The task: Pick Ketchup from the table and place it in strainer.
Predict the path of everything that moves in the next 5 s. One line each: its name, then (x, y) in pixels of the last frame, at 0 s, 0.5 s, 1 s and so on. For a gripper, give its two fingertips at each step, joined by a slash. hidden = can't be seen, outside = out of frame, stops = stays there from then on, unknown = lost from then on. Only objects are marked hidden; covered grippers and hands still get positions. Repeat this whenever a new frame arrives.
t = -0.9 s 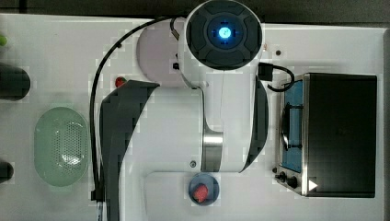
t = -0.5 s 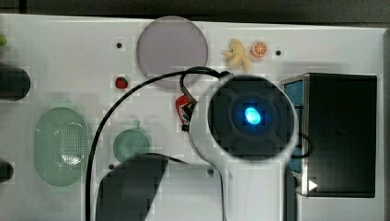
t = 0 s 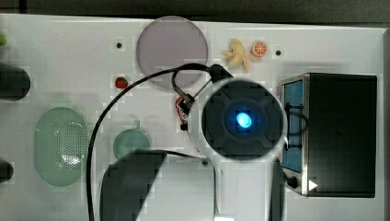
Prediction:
red ketchup bottle: (188, 118) (188, 118) hidden hidden (188, 118) (188, 118) (191, 119) (195, 120) hidden (134, 140) (78, 138)
gripper: (225, 141)/(194, 112) (217, 133)/(185, 124) (210, 121)/(180, 123) (208, 119)/(182, 125) (206, 123)/(182, 128) (202, 122)/(184, 126) (203, 124)/(186, 127) (215, 117)/(193, 121) (203, 117)/(179, 121) (136, 133)/(112, 135) (77, 135)/(52, 137)

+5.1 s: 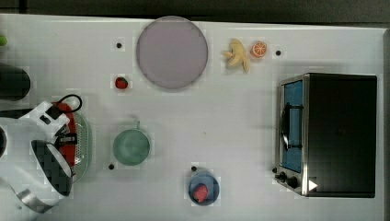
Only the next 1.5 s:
gripper: (70, 138)/(46, 140) (64, 144)/(42, 143) (74, 147)/(45, 145) (75, 136)/(44, 129)

